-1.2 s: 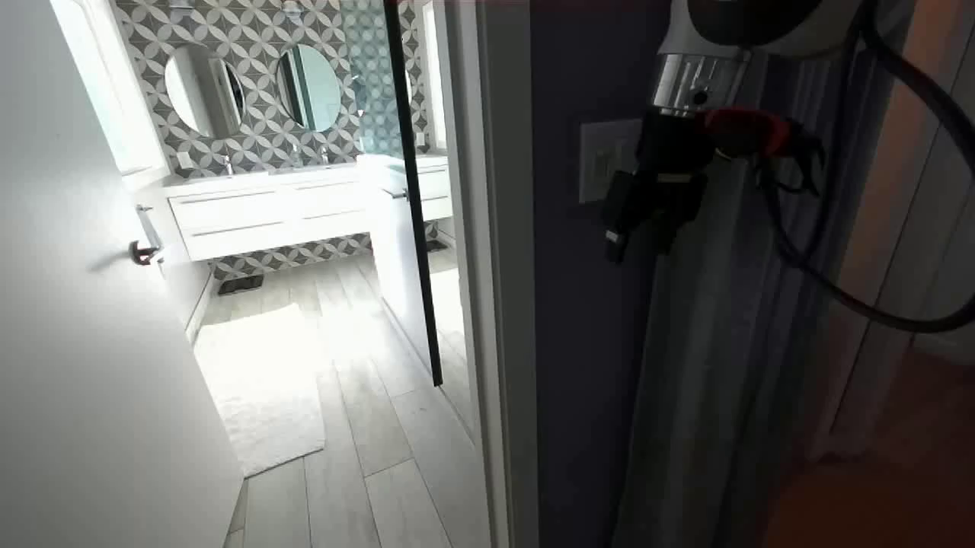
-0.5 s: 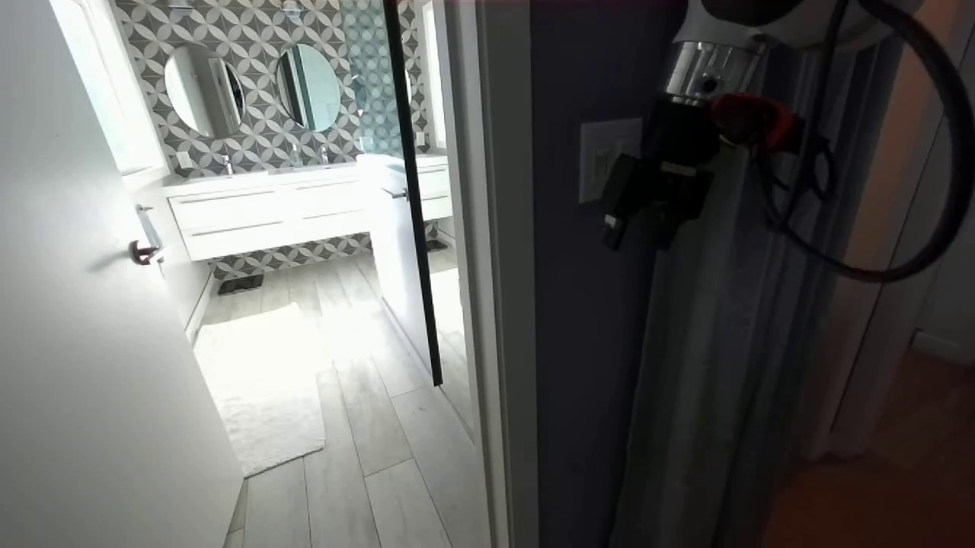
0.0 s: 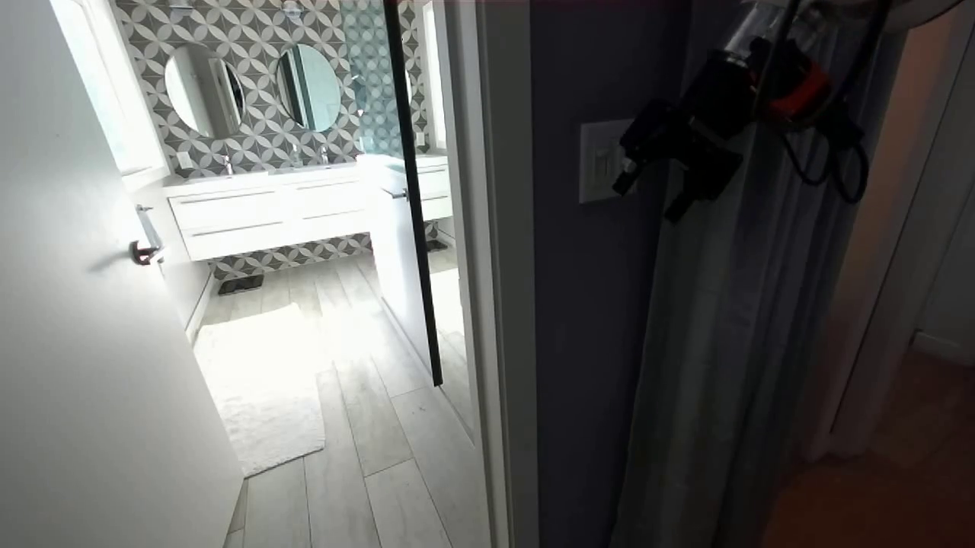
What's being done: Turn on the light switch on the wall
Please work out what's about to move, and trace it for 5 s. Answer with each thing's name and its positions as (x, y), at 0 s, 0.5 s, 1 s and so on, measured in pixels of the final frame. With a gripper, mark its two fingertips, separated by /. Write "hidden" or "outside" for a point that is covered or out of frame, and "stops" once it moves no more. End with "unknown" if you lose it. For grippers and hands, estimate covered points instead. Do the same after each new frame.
black robot gripper: (619, 190)/(670, 219) (629, 150)/(676, 191) (632, 132)/(672, 177) (635, 140)/(652, 161) (635, 138)/(646, 151) (635, 136)/(641, 141) (631, 138)/(635, 142) (626, 141)/(630, 145) (623, 143)/(626, 148) (630, 149)/(633, 154) (651, 165)/(663, 177)

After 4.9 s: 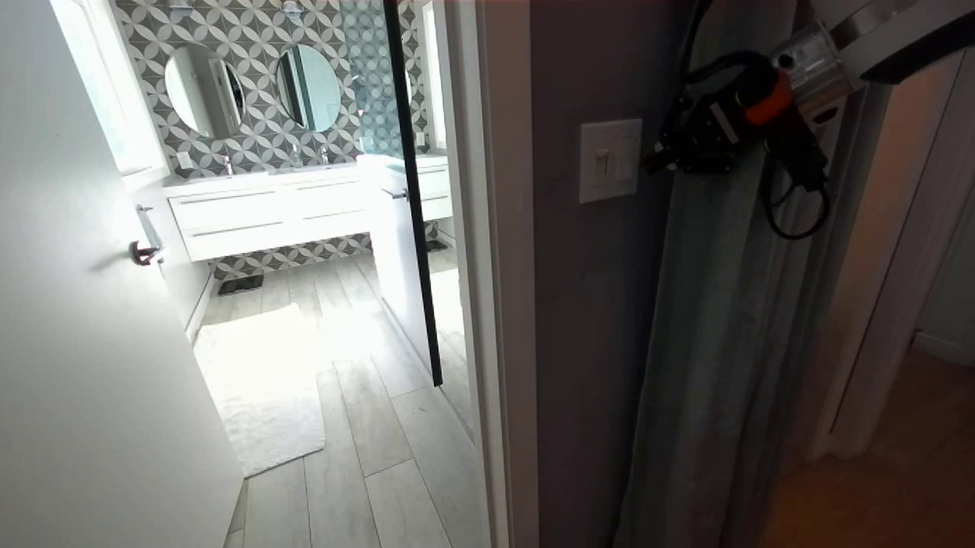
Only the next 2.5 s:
black robot gripper: (644, 163)/(649, 169) (670, 171)/(700, 200) (703, 160)/(748, 194) (734, 157)/(782, 187) (744, 144)/(793, 171) (742, 134)/(791, 161)

